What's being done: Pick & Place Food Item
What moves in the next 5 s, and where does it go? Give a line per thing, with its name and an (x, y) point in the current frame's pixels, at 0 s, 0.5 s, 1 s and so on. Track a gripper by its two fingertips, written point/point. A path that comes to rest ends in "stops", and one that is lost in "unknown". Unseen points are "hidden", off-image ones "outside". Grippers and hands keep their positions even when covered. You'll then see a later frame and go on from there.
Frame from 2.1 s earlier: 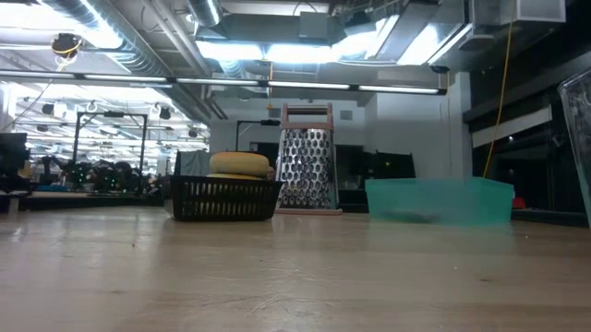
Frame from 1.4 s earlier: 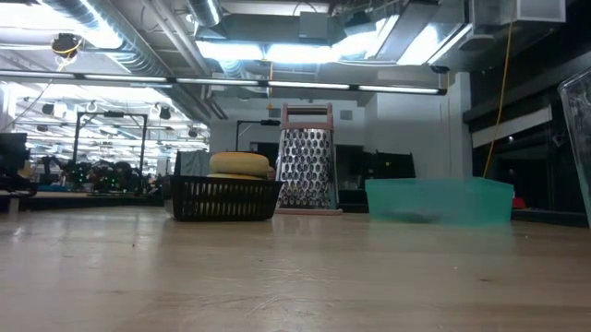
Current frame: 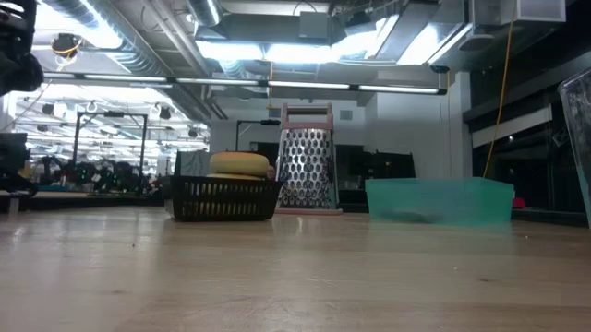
robot's left gripper: outside outside outside outside (17, 83)/outside (136, 43)/(118, 26) (156, 52)/(147, 38) (165, 66)/(161, 55) stops
robot's right gripper: outside outside outside outside outside outside outside outside/(533, 29) stops

